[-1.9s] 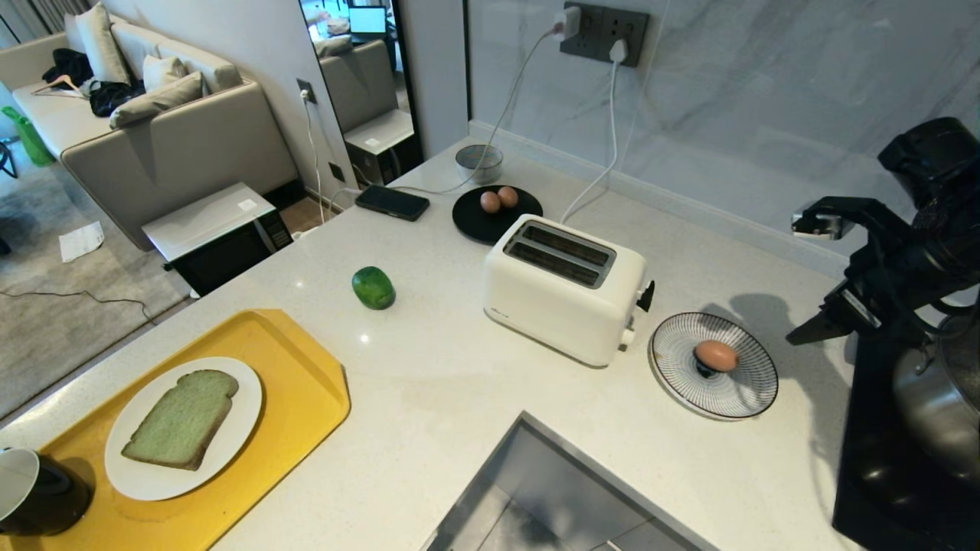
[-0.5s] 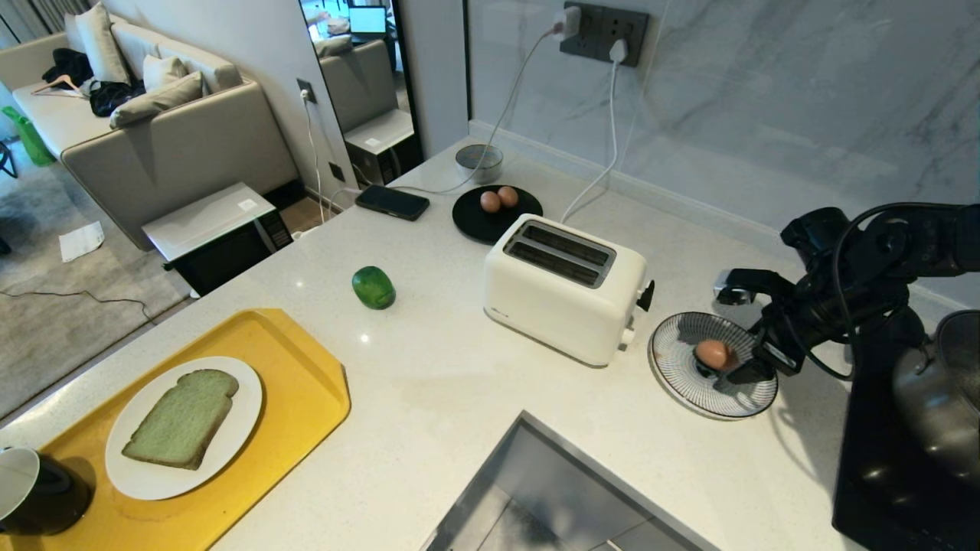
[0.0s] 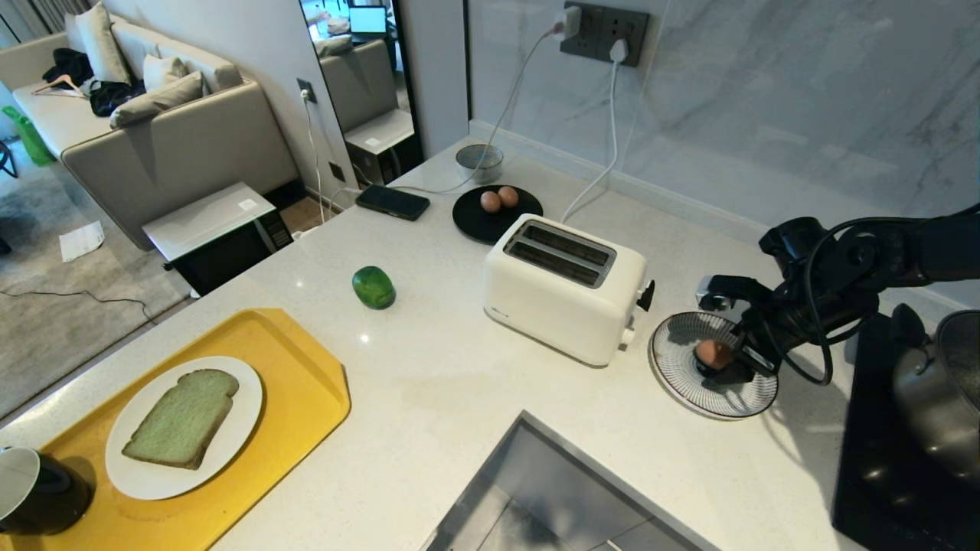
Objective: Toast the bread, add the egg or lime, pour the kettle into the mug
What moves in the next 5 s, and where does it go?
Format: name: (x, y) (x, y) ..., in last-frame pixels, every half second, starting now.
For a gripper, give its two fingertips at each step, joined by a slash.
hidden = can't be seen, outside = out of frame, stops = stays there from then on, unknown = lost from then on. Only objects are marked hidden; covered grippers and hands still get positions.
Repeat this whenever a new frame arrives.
brown egg: (715, 355) (715, 355) (715, 354) (716, 351) (734, 336) (757, 317) (838, 298) (917, 282) (922, 272) (860, 248) (782, 278)
black kettle: hidden hidden hidden hidden hidden hidden hidden (18, 514) (104, 392) (265, 312) (329, 294)
robot's right gripper: (717, 378)/(738, 330) (711, 377)/(730, 329) (710, 375)/(727, 331) (714, 362)/(722, 342) (717, 358)/(725, 339) (744, 336)/(756, 315) (815, 300)/(833, 275) (888, 304)/(911, 272) (887, 293)/(910, 257) (829, 267)/(852, 233) (775, 289)/(792, 256)

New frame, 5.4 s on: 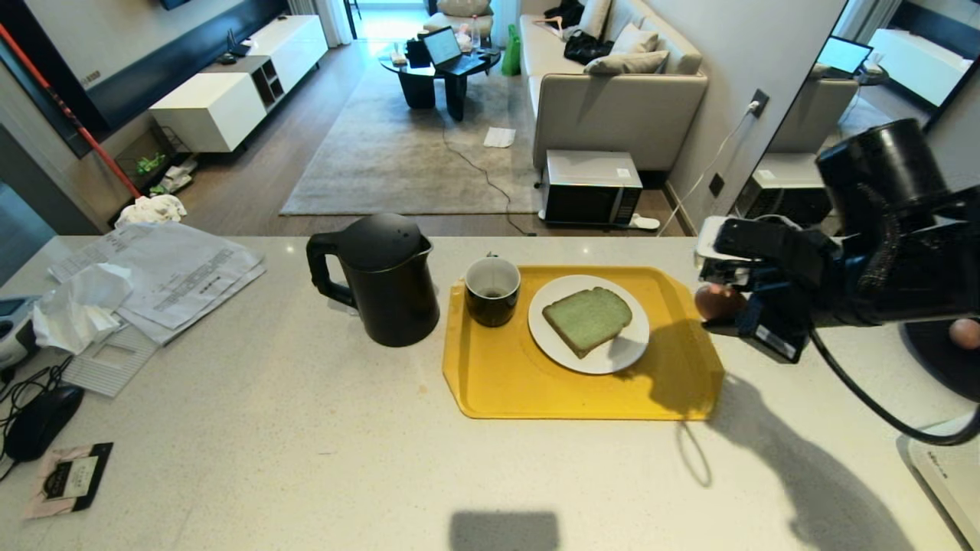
brown egg: (720, 302) (657, 322) (617, 332) (616, 332) (625, 343) stops
robot's right gripper: (708, 321)/(720, 289) (639, 350)/(647, 321) (609, 346)/(617, 320) (615, 342)/(624, 318) (624, 353)/(632, 329) (622, 359)/(633, 326) (622, 360)/(639, 310) (655, 353)/(683, 292) (785, 310)/(833, 263) outside outside

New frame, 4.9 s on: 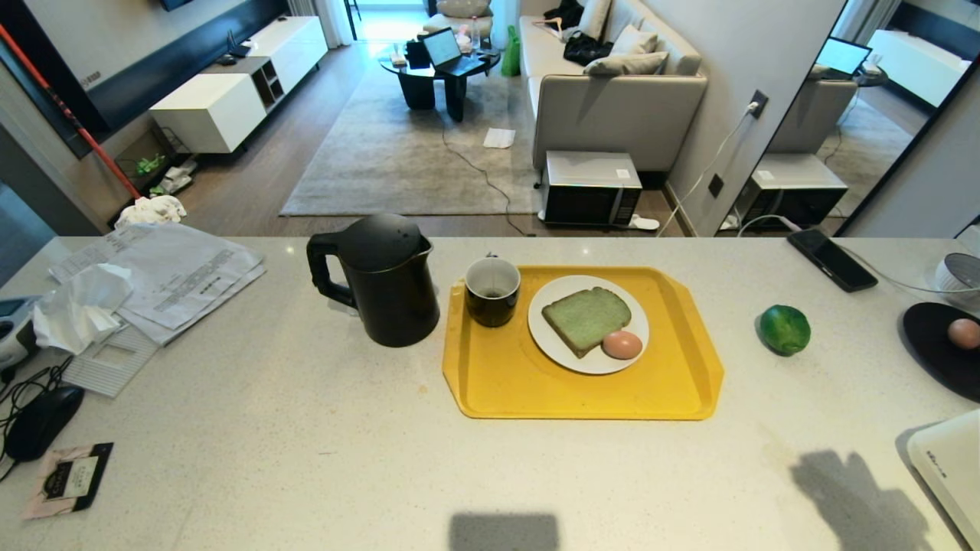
robot's left gripper: outside outside outside outside outside outside outside (80, 217)/(82, 217) (158, 296)/(172, 298) (174, 309)/(224, 317) (200, 284)/(256, 295)

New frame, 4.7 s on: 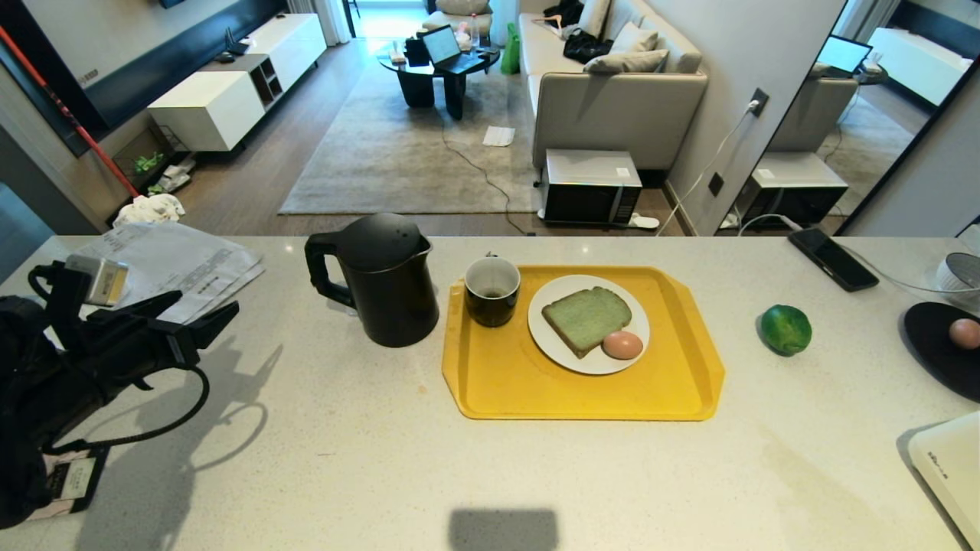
black kettle: (381, 279) (381, 279) (381, 279) (381, 279) (381, 279) (381, 279) (381, 279) (381, 279) (383, 277) (375, 267) (357, 232)
robot's left gripper: (182, 301)/(236, 310) (216, 286)/(270, 297) (252, 282)/(304, 295) (271, 282)/(322, 296) (283, 274)/(332, 288) (302, 263)/(349, 278) (308, 258)/(354, 272) (316, 256)/(356, 268) (341, 256)/(354, 261) (336, 241)/(349, 244) (315, 194)/(330, 197)

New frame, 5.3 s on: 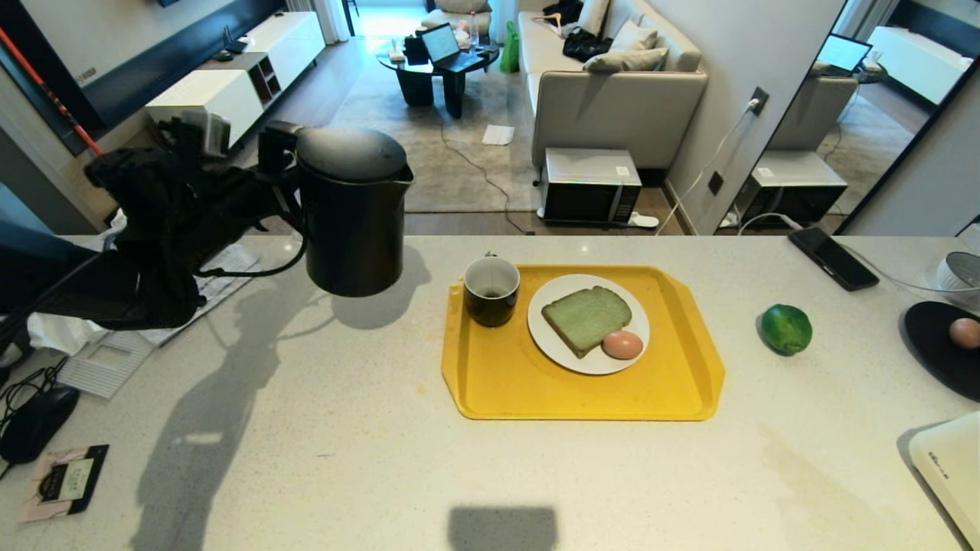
black kettle: (346, 204) (303, 146) (271, 101) (253, 84) (251, 80) (249, 72) (247, 69) (245, 68) (239, 73) (232, 80) (224, 85)
robot's left gripper: (296, 161)/(312, 164) (243, 102)/(262, 105) (198, 53)/(220, 55) (169, 29)/(193, 31) (166, 23)/(190, 26) (164, 16)/(188, 18) (159, 10)/(183, 12) (156, 7)/(181, 9) (152, 15)/(176, 18) (147, 24)/(171, 26) (148, 36)/(172, 38)

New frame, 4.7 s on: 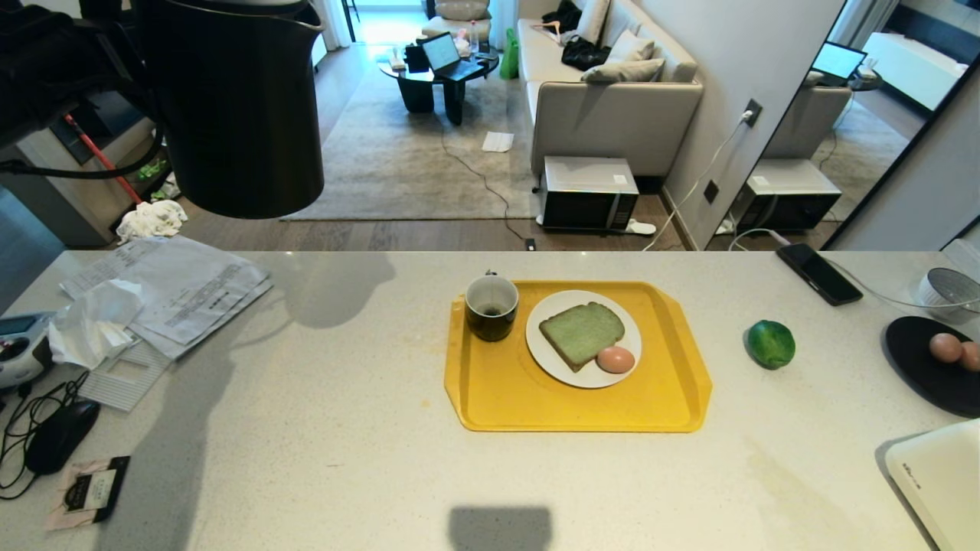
brown egg: (616, 360) (616, 360) (616, 360) (617, 355) (626, 343) (634, 336) (640, 331) stops
black kettle: (228, 83) (218, 86) (185, 63) (174, 57) (183, 64) (215, 85) (262, 113) (304, 144) (326, 178) (352, 187) (370, 191)
robot's left gripper: (147, 26)/(170, 28) (143, 37)/(167, 38) outside outside (98, 2)/(123, 2) (107, 7)/(133, 9) (131, 24)/(157, 29) (246, 87)/(267, 100) (267, 100)/(285, 117) (315, 111)/(331, 130) (338, 111)/(352, 134)

